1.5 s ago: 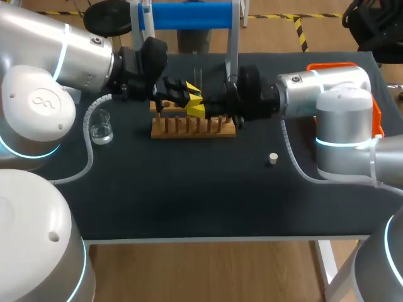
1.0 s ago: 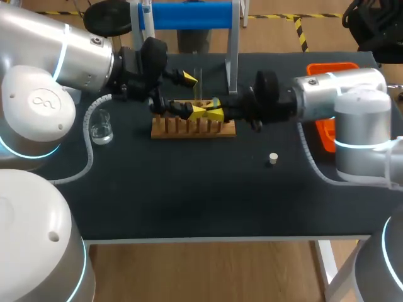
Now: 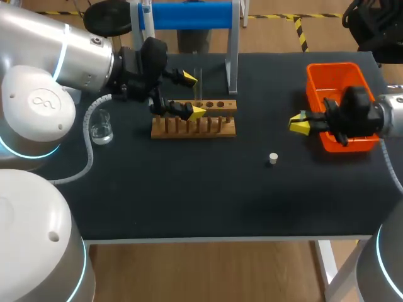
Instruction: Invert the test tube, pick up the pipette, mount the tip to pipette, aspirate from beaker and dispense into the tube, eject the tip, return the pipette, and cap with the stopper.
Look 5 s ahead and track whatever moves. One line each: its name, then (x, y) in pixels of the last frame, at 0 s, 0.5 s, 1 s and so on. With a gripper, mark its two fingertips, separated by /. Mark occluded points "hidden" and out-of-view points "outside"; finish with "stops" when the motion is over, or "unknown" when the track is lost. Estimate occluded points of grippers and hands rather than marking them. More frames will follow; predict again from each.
translucent blue pipette tip: (302, 121) (305, 123) (307, 125) stops
robot's left gripper: (197, 84)/(205, 111) (197, 84)/(205, 111) (197, 84)/(205, 111) (197, 84)/(205, 111) (153, 63)/(168, 87) (127, 46)/(149, 65) (125, 37)/(151, 49) (128, 31)/(156, 40) (131, 26)/(162, 32) (135, 27)/(166, 31) (139, 26)/(170, 28)
robot's right gripper: (288, 126)/(287, 124) (294, 128)/(294, 126) stops

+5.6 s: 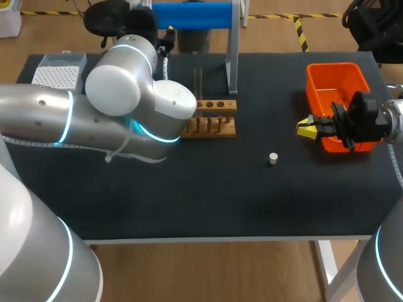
robot's left gripper: (139, 26)/(168, 28) (138, 23)/(167, 25) (140, 20)/(165, 22) (140, 19)/(162, 21) (140, 18)/(157, 19) (141, 17)/(157, 18) (141, 15)/(155, 16) stops

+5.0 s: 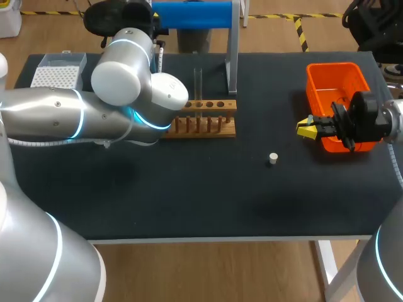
white pipette with blue nozzle: (150, 35) (150, 35) hidden hidden (146, 29) (145, 28) (145, 27) (146, 28) (147, 33) (149, 38) (154, 43)
robot's left gripper: (143, 14)/(153, 15) (145, 13)/(153, 13) (145, 2)/(153, 3) (148, 4)/(157, 5) (143, 6)/(151, 8) (145, 3)/(153, 6) (144, 1)/(151, 4) (148, 3)/(155, 7) (143, 10)/(149, 15) (147, 14)/(150, 19) (160, 22)/(163, 29)

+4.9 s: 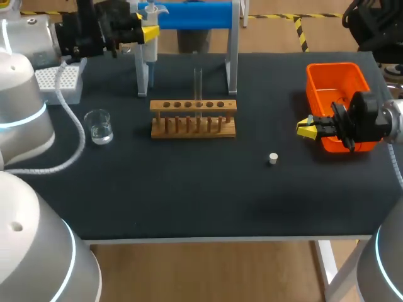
white pipette with blue nozzle: (150, 43) (168, 43) (172, 42) (175, 41) (189, 39) (202, 38) (208, 37) stops
robot's left gripper: (156, 21)/(159, 27) (173, 20)/(176, 27) (178, 16)/(181, 23) (178, 16)/(181, 23) (188, 13)/(191, 20) (211, 10)/(214, 17) stops

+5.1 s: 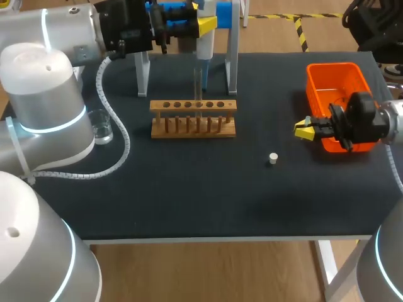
translucent blue pipette tip: (307, 127) (287, 120) (269, 114) (251, 110) (235, 107) (224, 107) (215, 107) (208, 107) (206, 105) (204, 104) (204, 102)
robot's right gripper: (293, 131)/(292, 129) (275, 126)/(275, 125) (256, 119)/(256, 117) (238, 114)/(237, 113) (221, 111)/(221, 109) (211, 111)/(210, 110) (204, 111)/(203, 110) (196, 112)/(196, 111) (195, 110)/(194, 109) (193, 108)/(192, 107) (191, 107)/(191, 105)

